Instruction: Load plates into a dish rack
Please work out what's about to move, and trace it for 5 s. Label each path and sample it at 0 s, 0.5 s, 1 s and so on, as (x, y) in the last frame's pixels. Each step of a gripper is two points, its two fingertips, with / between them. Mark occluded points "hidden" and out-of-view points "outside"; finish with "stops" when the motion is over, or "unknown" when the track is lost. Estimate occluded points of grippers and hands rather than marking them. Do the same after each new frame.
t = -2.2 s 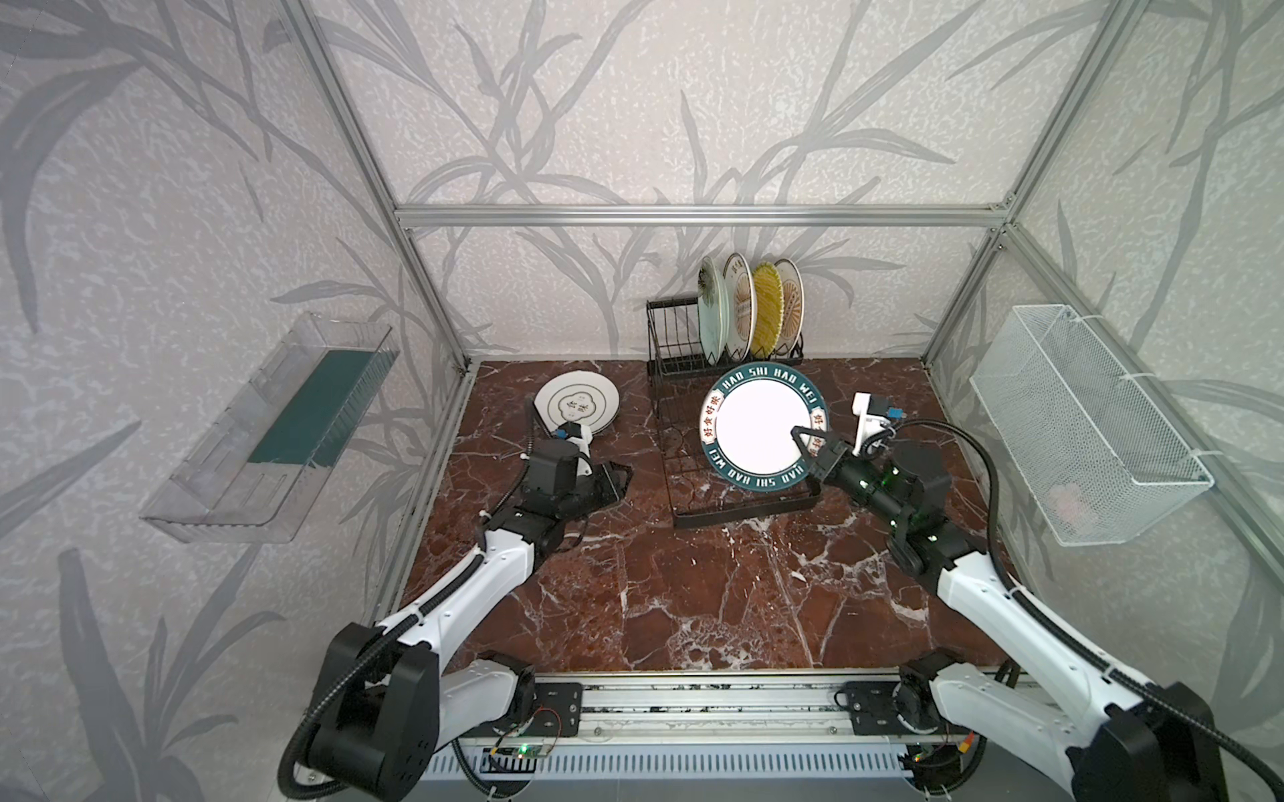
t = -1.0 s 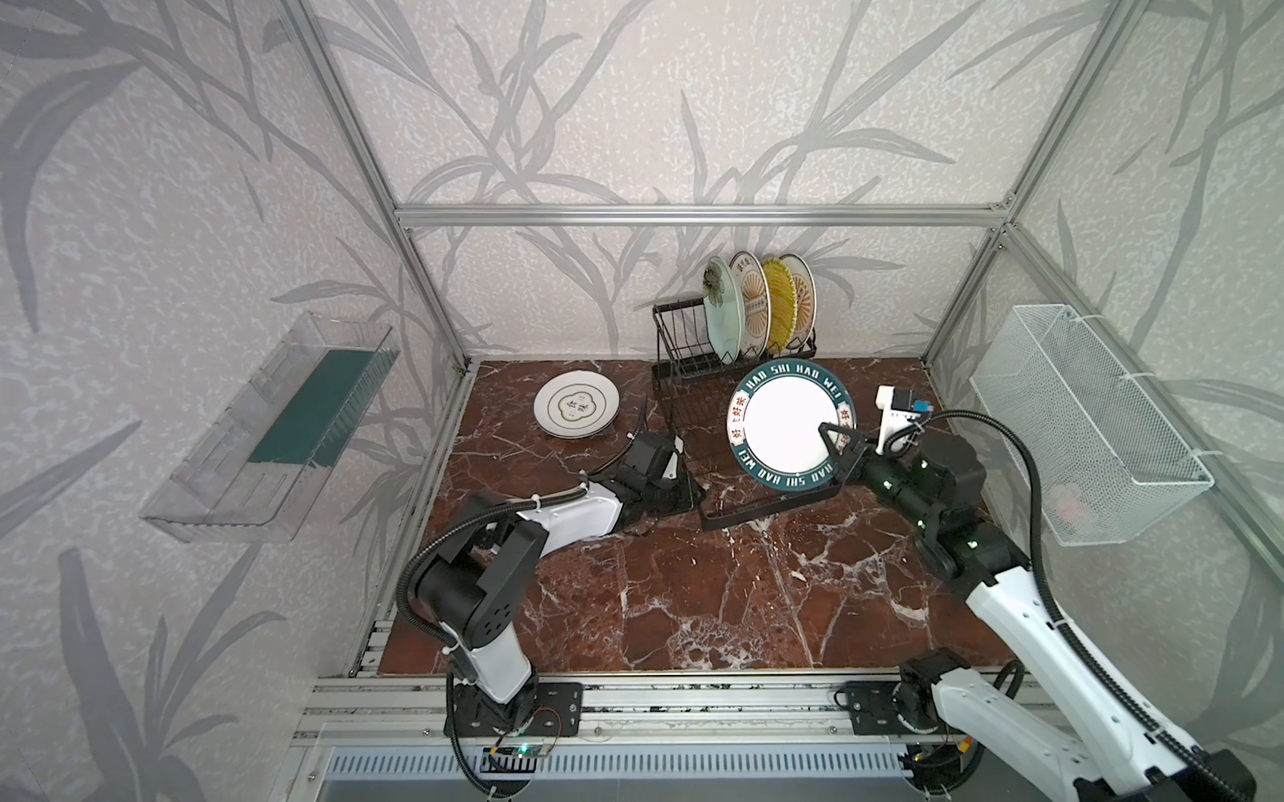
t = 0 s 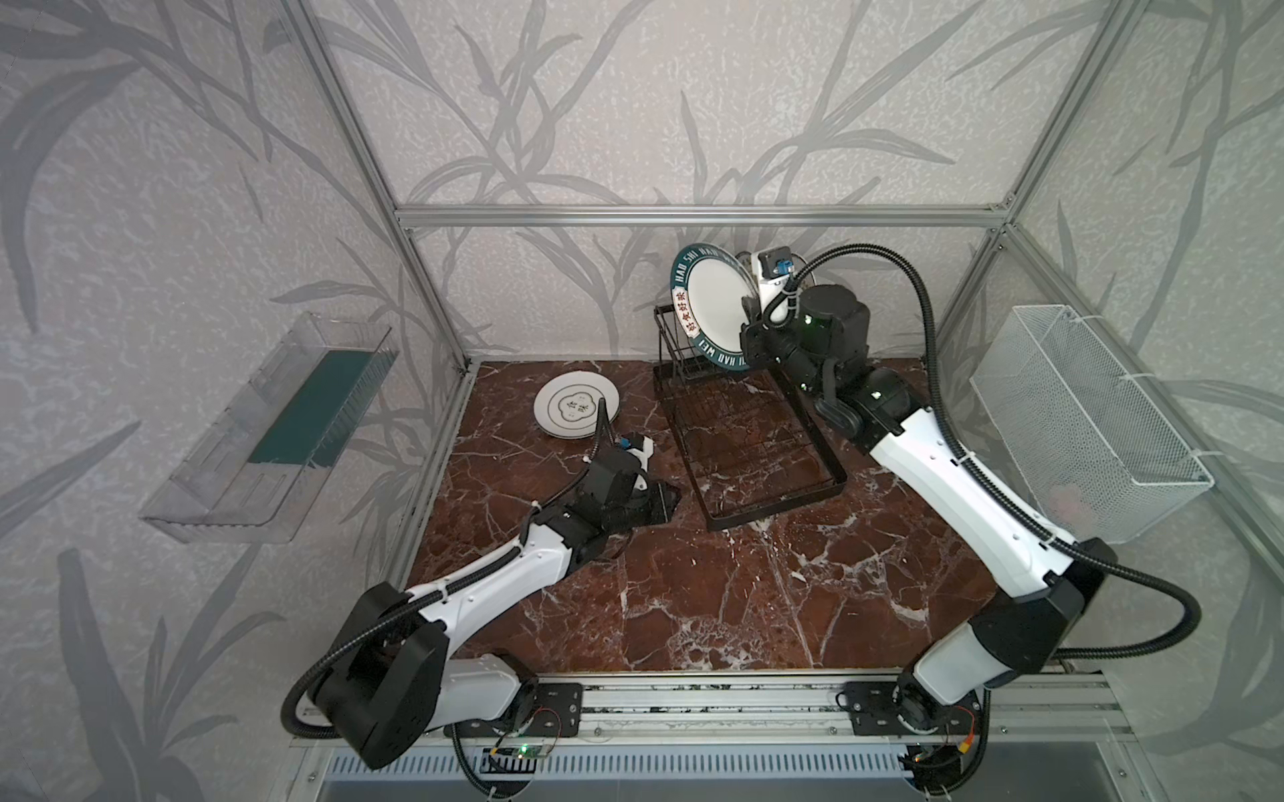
green-rimmed lettered plate: (718, 307) (708, 297) (692, 296) (689, 302) (690, 308) (693, 311) stops
robot's left gripper: (672, 493)/(680, 492) (657, 495)/(664, 494) (653, 499)/(660, 498) (647, 496)/(654, 495) (646, 496)/(653, 494) stops
robot's right gripper: (747, 298)/(752, 296) (731, 289)/(736, 287) (712, 284)/(717, 283) (711, 289)/(716, 288) (708, 299)/(713, 297) (710, 303)/(715, 302) (708, 304)/(720, 301) (700, 302)/(726, 295) (704, 297)/(732, 290) (712, 306)/(741, 299) (743, 350)/(777, 343)

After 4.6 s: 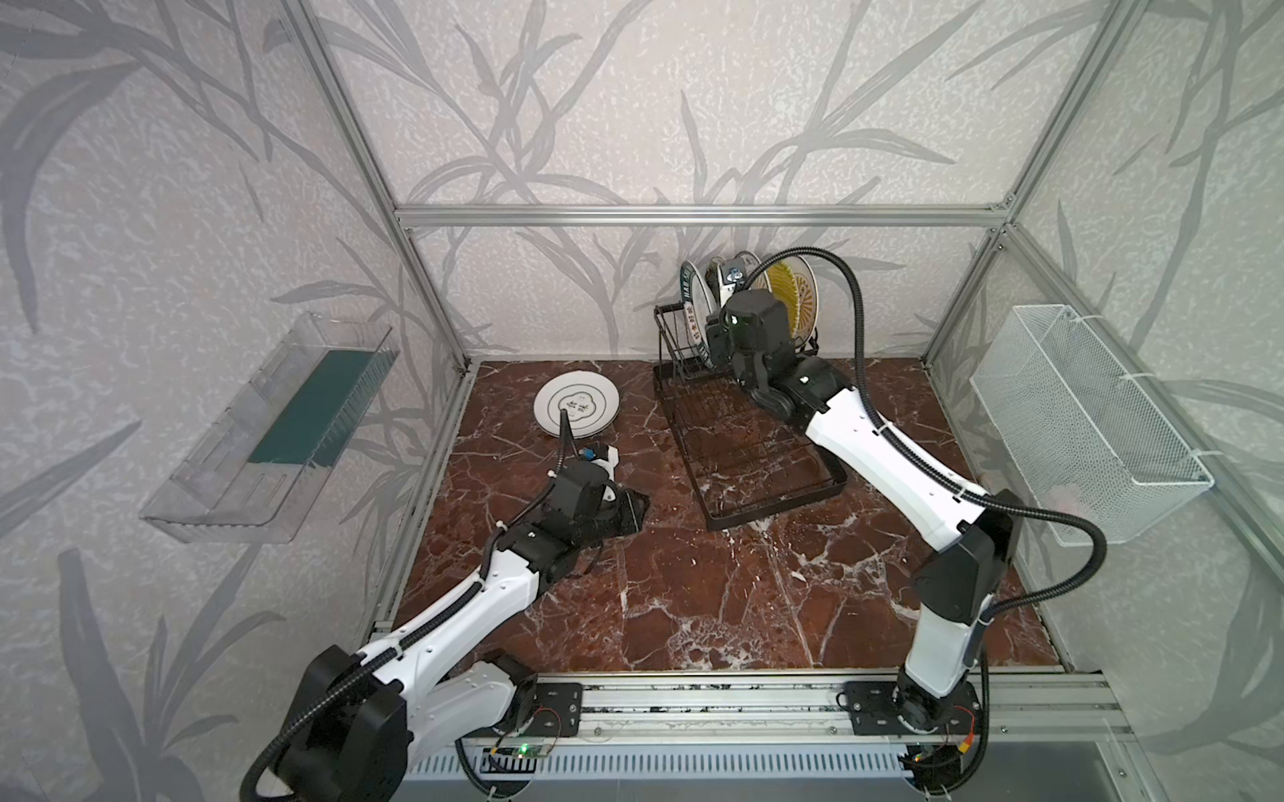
robot's left gripper: (639, 502)/(647, 500) (638, 500)/(647, 498) (640, 491)/(650, 488) (619, 474)/(628, 470) (585, 463)/(593, 457) (561, 463)/(571, 453) (561, 452)/(569, 439) (562, 438)/(567, 427) stops
robot's right gripper: (718, 312)/(746, 305) (744, 367)/(779, 359) (776, 439)/(808, 435) (817, 443)/(848, 444) (822, 450)/(851, 453) (828, 450)/(857, 454) (833, 449)/(862, 453) stops

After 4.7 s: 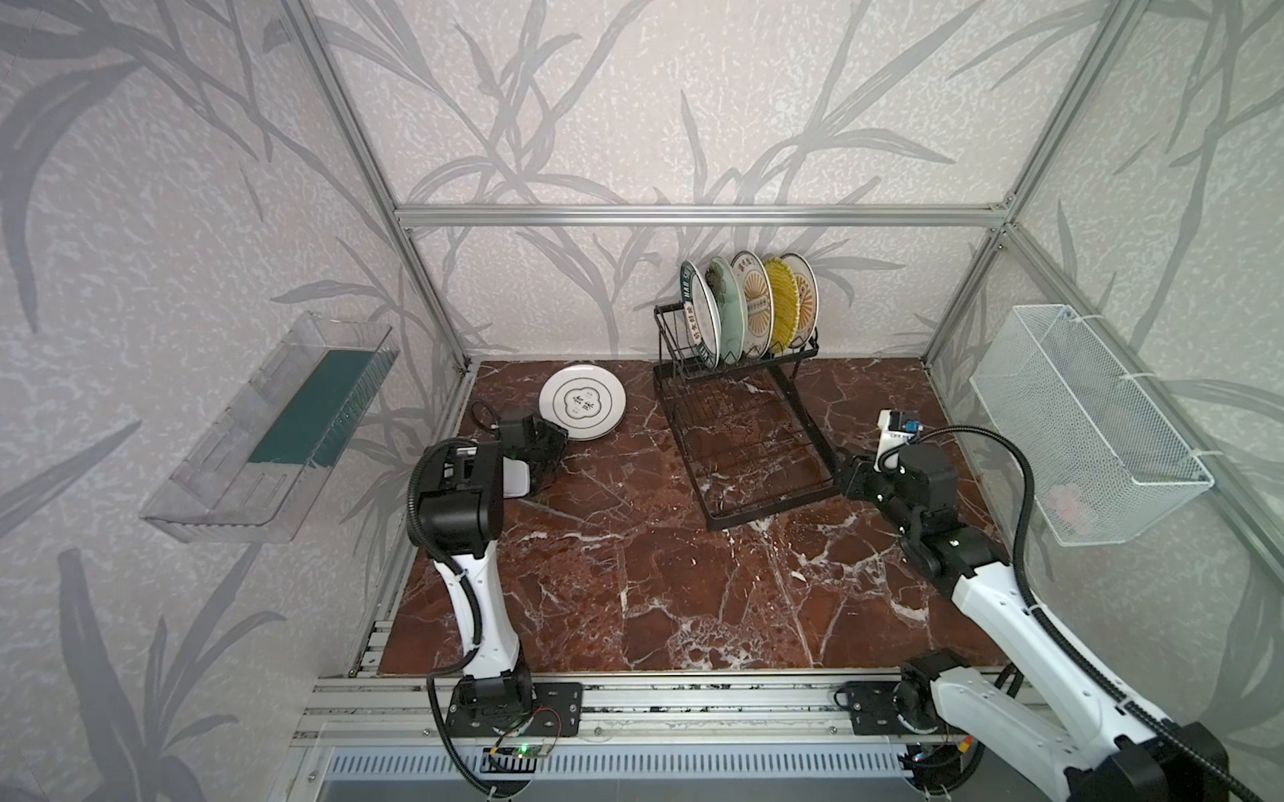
white plate with black emblem: (582, 401) (584, 405) (585, 410) (587, 410) (588, 411) (589, 408) (605, 405) (639, 421) (674, 446) (706, 464) (728, 466)
robot's left gripper: (564, 432)/(565, 430) (565, 429)/(565, 429) (564, 433)/(564, 433) (563, 432)/(563, 432) (560, 438)/(560, 438) (556, 432)/(556, 432) (564, 430)/(564, 430) (601, 442)/(601, 442) (627, 467)/(627, 467) (661, 481)/(661, 481) (684, 477)/(684, 477)
robot's right gripper: (836, 449)/(865, 453) (841, 448)/(870, 452) (843, 448)/(872, 452) (843, 450)/(872, 454) (833, 450)/(861, 455) (828, 447)/(854, 451) (823, 446)/(848, 451) (818, 446)/(841, 450) (813, 447)/(835, 452) (806, 449)/(826, 453) (797, 451)/(815, 454)

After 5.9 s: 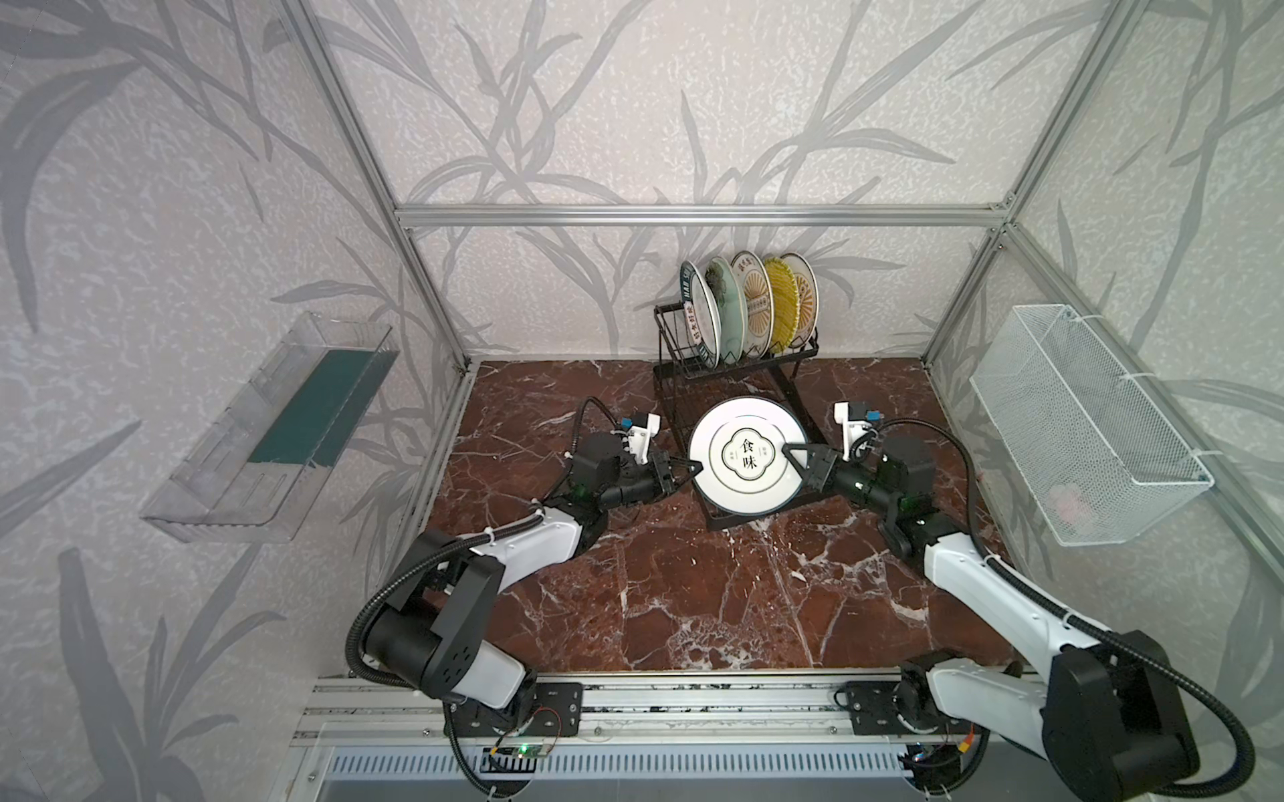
white plate with black emblem: (748, 455) (750, 453) (750, 450) (750, 450) (749, 454) (747, 458) (741, 464) (735, 470) (729, 454) (718, 411) (703, 363)
robot's left gripper: (702, 467)/(702, 467) (704, 466)/(704, 466) (705, 463)/(705, 463) (704, 462)/(704, 462) (698, 461)/(703, 459) (685, 462)/(697, 458) (652, 467)/(670, 466) (626, 470)/(647, 469) (615, 470)/(637, 470) (608, 472)/(631, 472) (605, 476)/(627, 475)
robot's right gripper: (784, 448)/(790, 449) (780, 449)/(784, 450) (780, 448)/(782, 449) (780, 449)/(782, 449) (777, 452)/(779, 452) (782, 454)/(784, 454) (779, 459)/(782, 459) (765, 460)/(768, 459) (761, 444)/(763, 442) (755, 401)/(759, 398) (735, 360)/(740, 357)

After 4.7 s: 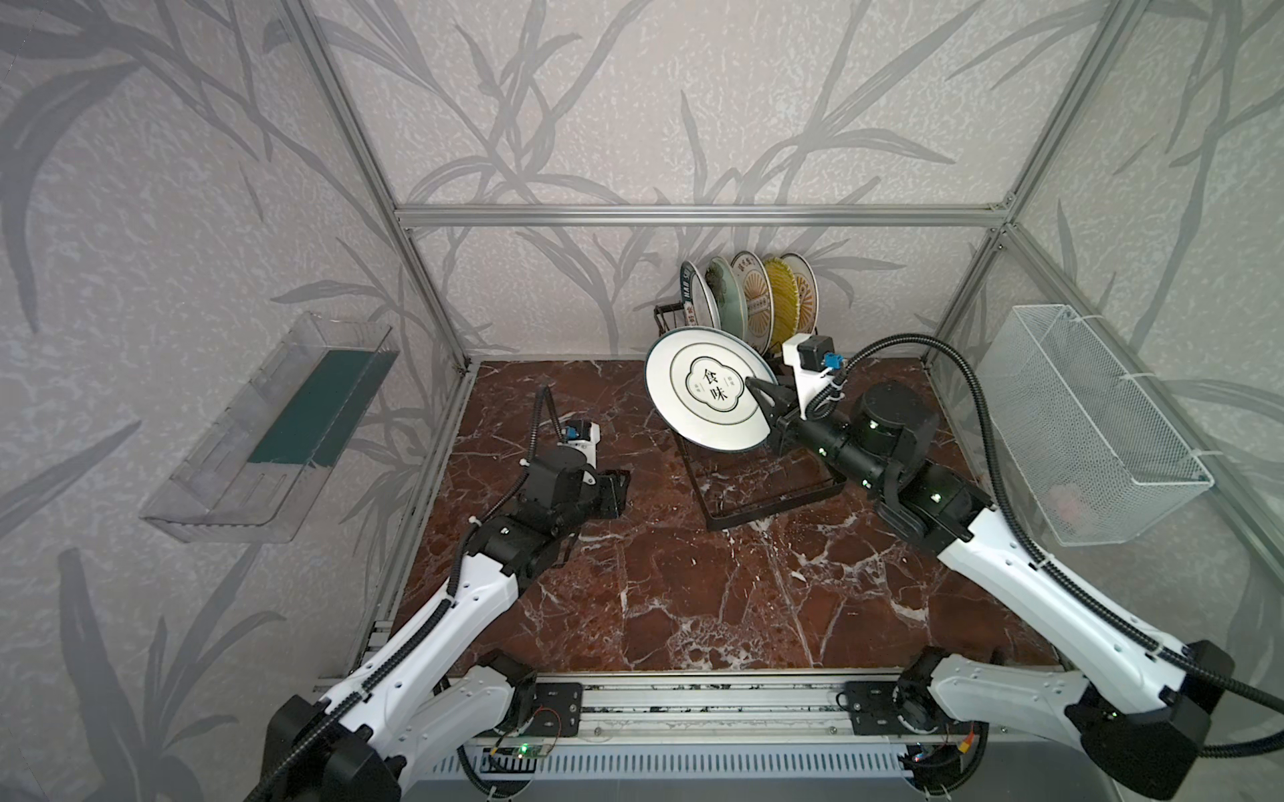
white plate with black emblem: (712, 389) (695, 339) (678, 286) (660, 272) (654, 299) (662, 309) (664, 313) stops
robot's right gripper: (747, 381)/(751, 378) (725, 337)/(731, 335) (708, 288)/(714, 286) (676, 267)/(681, 266) (671, 286)/(675, 285) (678, 294)/(682, 292) (679, 299)/(684, 297) (680, 309)/(685, 307) (682, 312)/(687, 310) (682, 313)/(689, 311) (672, 316)/(696, 308)

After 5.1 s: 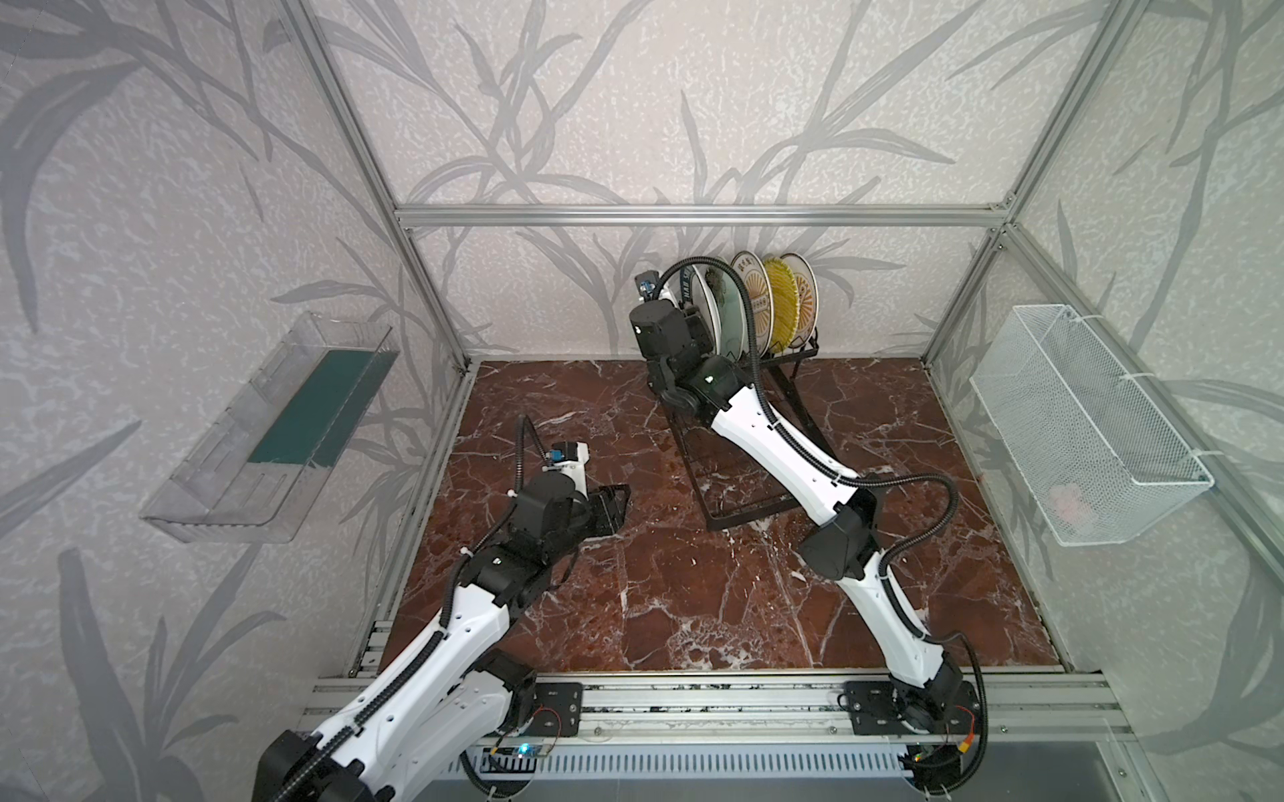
green-rimmed lettered plate: (700, 313) (700, 313) (700, 313) (700, 313) (700, 313) (700, 313) (700, 313) (698, 313) (693, 313) (686, 313) (674, 313)
white plate with black emblem: (668, 319) (669, 320) (670, 321) (670, 321) (670, 321) (670, 321) (670, 321) (668, 320) (662, 319) (654, 317) (640, 317)
black wire dish rack: (744, 413) (744, 413) (744, 413) (744, 413) (744, 413) (744, 413) (744, 413) (742, 414) (736, 416) (726, 419) (714, 421)
robot's left gripper: (606, 492)/(627, 488) (610, 494)/(631, 491) (615, 498)/(636, 494) (629, 493)/(648, 489) (655, 486)/(673, 481) (681, 478)/(697, 474) (690, 470)/(701, 468) (692, 475)/(700, 473) (685, 473)/(690, 472) (660, 473)/(663, 473) (638, 472)/(640, 472)
robot's right gripper: (671, 315)/(698, 306) (673, 308)/(710, 296) (690, 313)/(730, 301) (789, 363)/(828, 359) (810, 449)/(842, 451) (823, 450)/(854, 454) (830, 452)/(862, 457) stops

